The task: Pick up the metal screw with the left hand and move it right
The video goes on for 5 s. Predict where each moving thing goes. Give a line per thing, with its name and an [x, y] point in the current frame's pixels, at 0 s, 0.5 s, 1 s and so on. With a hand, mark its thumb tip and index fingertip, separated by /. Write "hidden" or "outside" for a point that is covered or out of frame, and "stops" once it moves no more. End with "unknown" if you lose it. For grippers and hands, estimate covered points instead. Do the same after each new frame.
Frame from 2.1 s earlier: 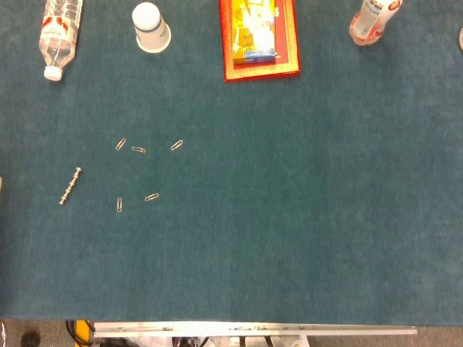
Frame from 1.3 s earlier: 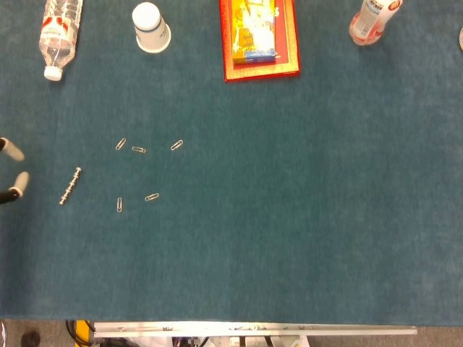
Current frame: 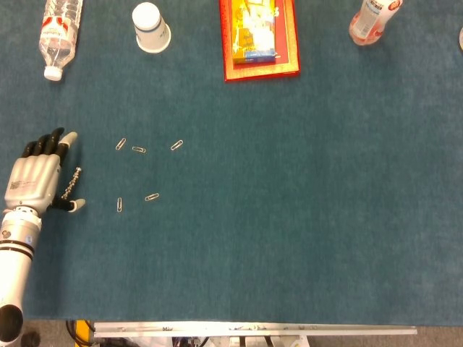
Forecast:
metal screw: [70, 186] [70, 186] [69, 185] [67, 183] [66, 181] [66, 175] [65, 171] [64, 171] [64, 166] stops
left robot hand: [84, 201]/[76, 134] [73, 200]/[61, 134] [66, 194]/[52, 128] [64, 193]/[50, 127] [59, 191]/[45, 126] [59, 184]/[44, 117] [62, 180]/[49, 112] [59, 180]/[45, 115] [59, 166]/[44, 100] [65, 164]/[54, 120] [64, 170]/[56, 147]

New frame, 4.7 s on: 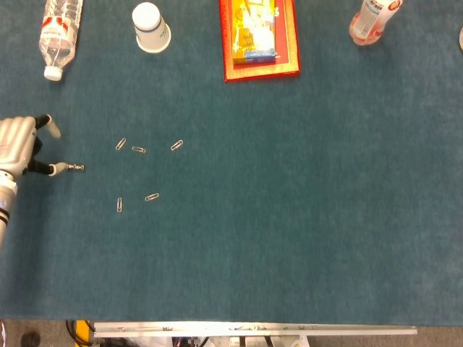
metal screw: [64, 167] [64, 167] [64, 167] [64, 167] [64, 167] [63, 164] [63, 160] [63, 156] [63, 154] [72, 146] [88, 142]
left robot hand: [67, 165]/[59, 137] [62, 174]/[54, 153] [61, 174]/[53, 156] [59, 173]/[52, 160] [56, 170]/[51, 160] [53, 168]/[49, 161] [53, 167]/[47, 162] [53, 165]/[46, 159] [53, 162]/[46, 157] [60, 154]/[54, 149] [77, 149]/[72, 144]

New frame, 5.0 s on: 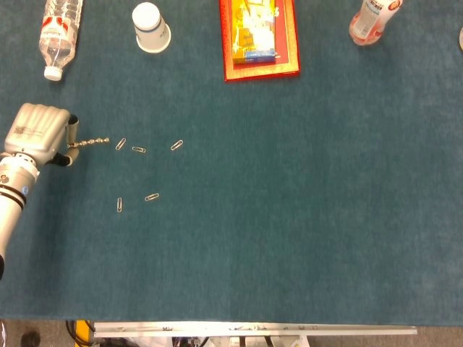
metal screw: [88, 142] [92, 147] [104, 148] [118, 148] [129, 146] [139, 145] [151, 147] [160, 148] [166, 149] [145, 145] [120, 154]
paper clip: [121, 144] [121, 144] [125, 141] [137, 141] [147, 139] [156, 138] [167, 139] [175, 141] [181, 142] [161, 137] [135, 144]
paper clip: [139, 150] [139, 150] [139, 150] [138, 149] [143, 146] [152, 145] [163, 146] [171, 146] [177, 147] [157, 143] [132, 151]
paper clip: [176, 145] [176, 145] [176, 145] [176, 145] [176, 145] [176, 145] [176, 145] [176, 145] [177, 144] [158, 140] [132, 147]
left robot hand: [77, 149]/[72, 144] [81, 154]/[76, 148] [92, 154]/[87, 148] [106, 154]/[101, 148] [117, 152]/[112, 147] [130, 152]/[126, 147] [144, 153]/[139, 148] [153, 153]/[149, 149] [158, 154]/[155, 149] [139, 152]/[135, 147] [114, 161]/[109, 156]

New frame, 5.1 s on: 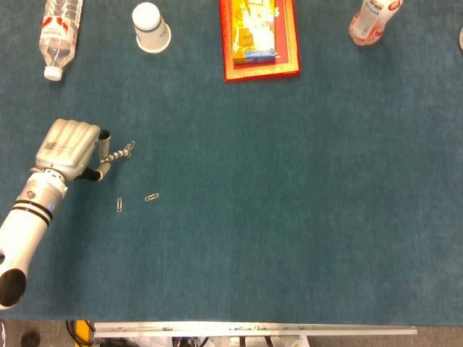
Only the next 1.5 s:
metal screw: [115, 156] [111, 163] [109, 168] [109, 168]
paper clip: [130, 146] [127, 153] [125, 158] [125, 158]
paper clip: [127, 149] [126, 155] [126, 159] [126, 159]
left robot hand: [109, 163]/[103, 158] [93, 180]/[93, 156] [59, 187]/[59, 152] [23, 183]/[17, 148]

